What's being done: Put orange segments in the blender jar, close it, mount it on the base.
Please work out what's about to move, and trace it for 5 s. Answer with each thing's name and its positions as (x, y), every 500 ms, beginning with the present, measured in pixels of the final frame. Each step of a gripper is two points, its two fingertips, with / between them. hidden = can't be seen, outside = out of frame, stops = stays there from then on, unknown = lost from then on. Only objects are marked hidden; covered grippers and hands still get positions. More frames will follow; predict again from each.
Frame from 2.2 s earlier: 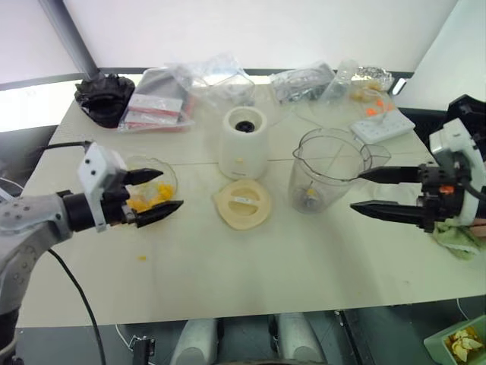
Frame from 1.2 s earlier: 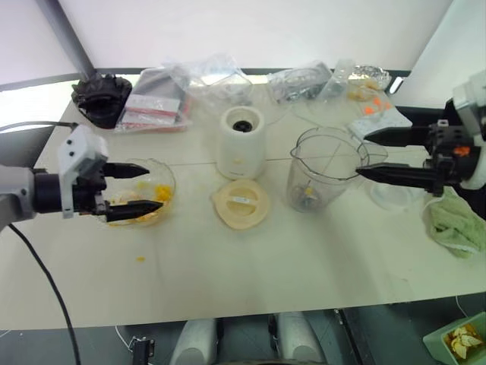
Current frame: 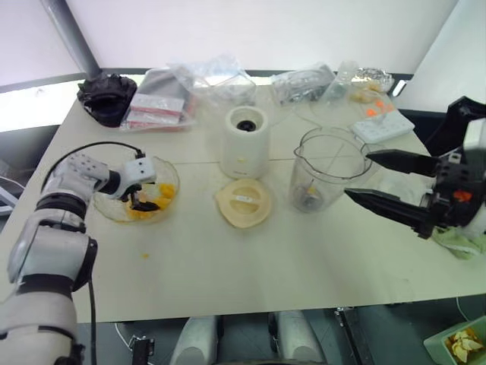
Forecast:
orange segments: (162, 195) (164, 192) (164, 188) (157, 180) (155, 147) (204, 73) (322, 94) (332, 152) (315, 185) (308, 196) (308, 196)
left gripper: (160, 208)/(155, 183) (169, 197)/(163, 183) (166, 188)/(163, 183) (157, 178)/(153, 173) (153, 140)/(147, 137) (204, 62)/(196, 56) (331, 83)/(321, 74) (344, 145)/(341, 134) (345, 159)/(338, 132) (336, 128)/(323, 93) (312, 136)/(297, 102)
right gripper: (343, 190)/(365, 156) (336, 184)/(357, 148) (333, 181)/(352, 145) (333, 181)/(351, 145) (335, 181)/(353, 144) (340, 180)/(362, 144) (356, 197)/(391, 165) (373, 205)/(415, 176) (373, 205)/(417, 177) (372, 207)/(416, 181) (389, 208)/(429, 189)

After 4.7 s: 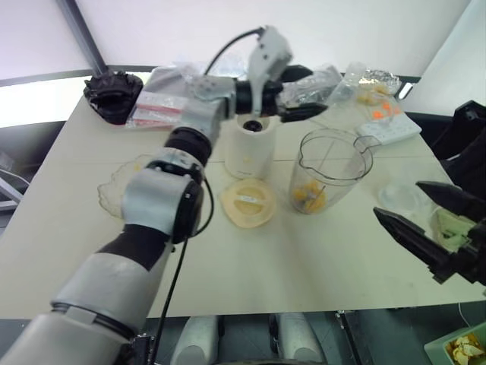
translucent measuring cup: (409, 184) (409, 184) (409, 184) (409, 184) (409, 184) (409, 184) (409, 185) (409, 187) (417, 181) (433, 151) (440, 106)
left gripper: (328, 107)/(313, 72) (301, 155)/(287, 122) (275, 202)/(261, 171) (259, 231)/(246, 202) (254, 232)/(241, 202) (251, 232)/(238, 202) (251, 230)/(238, 201) (252, 229)/(239, 199) (256, 229)/(243, 198) (260, 228)/(247, 197) (267, 224)/(253, 194)
right gripper: (373, 209)/(415, 183) (400, 207)/(439, 192) (428, 205)/(462, 201) (441, 202)/(468, 205) (436, 198)/(462, 199) (432, 192)/(453, 190) (433, 189)/(446, 185) (435, 189)/(443, 184) (440, 186)/(448, 182) (451, 157)/(460, 154) (448, 106)/(456, 98)

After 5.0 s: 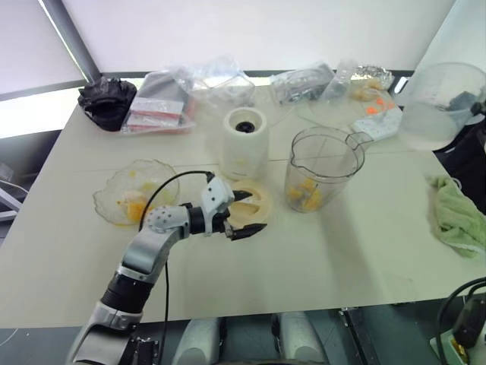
translucent measuring cup: (440, 106) (420, 110) (402, 114) (394, 118) (423, 120) (435, 160) (419, 175) (413, 180) stops
left gripper: (267, 224)/(253, 194) (268, 215)/(252, 187) (270, 210)/(253, 182) (271, 210)/(254, 182) (271, 210)/(254, 182) (268, 211)/(251, 182) (264, 210)/(247, 182) (263, 211)/(245, 183) (264, 212)/(247, 184) (253, 212)/(244, 181) (246, 201)/(243, 183)
right gripper: (448, 106)/(456, 98) (438, 98)/(446, 90) (424, 94)/(432, 86) (418, 97)/(425, 88) (442, 108)/(450, 101) (457, 164)/(465, 160) (443, 181)/(452, 177) (438, 189)/(453, 189) (436, 198)/(461, 203) (435, 207)/(473, 214) (407, 195)/(448, 193)

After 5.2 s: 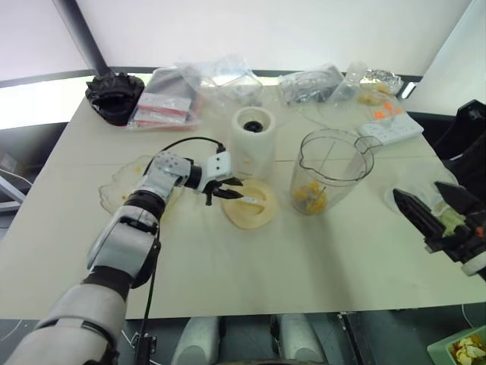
orange segments: (305, 196) (305, 196) (305, 196) (305, 196) (305, 196) (305, 196) (305, 196) (305, 196) (297, 195) (270, 202) (260, 207)
clear blender jar: (327, 170) (327, 170) (327, 170) (327, 170) (327, 170) (325, 170) (321, 169) (320, 168) (310, 168) (283, 174) (263, 180)
beige blender lid: (248, 204) (248, 204) (250, 205) (248, 201) (242, 193) (234, 187) (225, 186) (218, 184) (212, 168) (224, 110) (256, 101)
left gripper: (244, 196)/(244, 185) (248, 204)/(248, 193) (255, 205)/(254, 196) (254, 201)/(253, 192) (247, 195)/(246, 185) (240, 190)/(238, 181) (231, 188)/(228, 178) (224, 186)/(221, 176) (219, 169)/(215, 158) (232, 109)/(224, 94) (263, 101)/(255, 84)
right gripper: (393, 189)/(434, 182) (385, 190)/(427, 182) (384, 190)/(426, 182) (378, 188)/(418, 179) (370, 183)/(405, 175) (360, 177)/(390, 165) (345, 170)/(371, 157) (332, 161)/(355, 150) (324, 156)/(334, 151) (300, 163)/(310, 159) (286, 168)/(296, 163)

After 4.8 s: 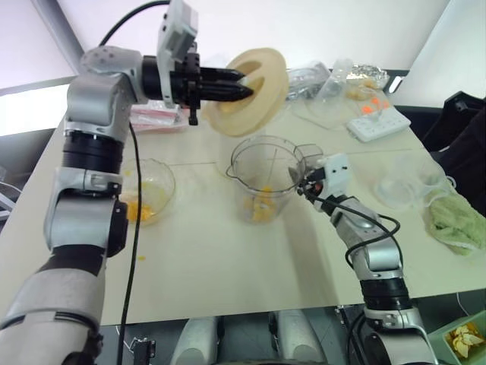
orange segments: (260, 206) (260, 208) (261, 208) (265, 209) (266, 209) (266, 210) (269, 211) (270, 206) (267, 205) (265, 183) (257, 147)
clear blender jar: (267, 178) (259, 183) (261, 184) (266, 184) (267, 185) (268, 186) (270, 186) (271, 181) (267, 180) (265, 155) (258, 115)
beige blender lid: (247, 93) (270, 114) (261, 162) (269, 161) (268, 164) (268, 167) (270, 167) (269, 160) (264, 161) (263, 129) (257, 77)
left gripper: (254, 92)/(245, 75) (276, 115)/(270, 97) (269, 164)/(266, 150) (277, 162)/(275, 149) (278, 164)/(274, 152) (279, 166)/(274, 155) (281, 165)/(275, 155) (285, 154)/(266, 139) (272, 114)/(248, 108) (242, 139)/(218, 133) (235, 174)/(212, 165)
right gripper: (289, 167)/(298, 163) (283, 169)/(292, 164) (286, 170)/(295, 165) (291, 172)/(300, 168) (292, 173)/(301, 169) (292, 175)/(301, 170) (295, 174)/(303, 169) (296, 168)/(305, 164) (294, 168)/(303, 163) (294, 144)/(303, 140) (290, 106)/(299, 101)

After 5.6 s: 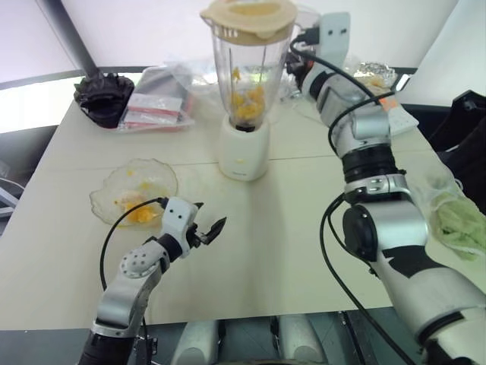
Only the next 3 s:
orange segments: (248, 103) (247, 107) (244, 110) (244, 115) (243, 119) stops
clear blender jar: (249, 67) (248, 72) (245, 75) (245, 82) (245, 84) (238, 89) (241, 88)
beige blender lid: (251, 15) (248, 22) (244, 28) (244, 38) (245, 42) (233, 49) (238, 49)
right gripper: (286, 59)/(293, 56) (283, 65)/(291, 61) (279, 70)/(287, 66) (278, 79)/(286, 75) (276, 83)/(285, 79) stops

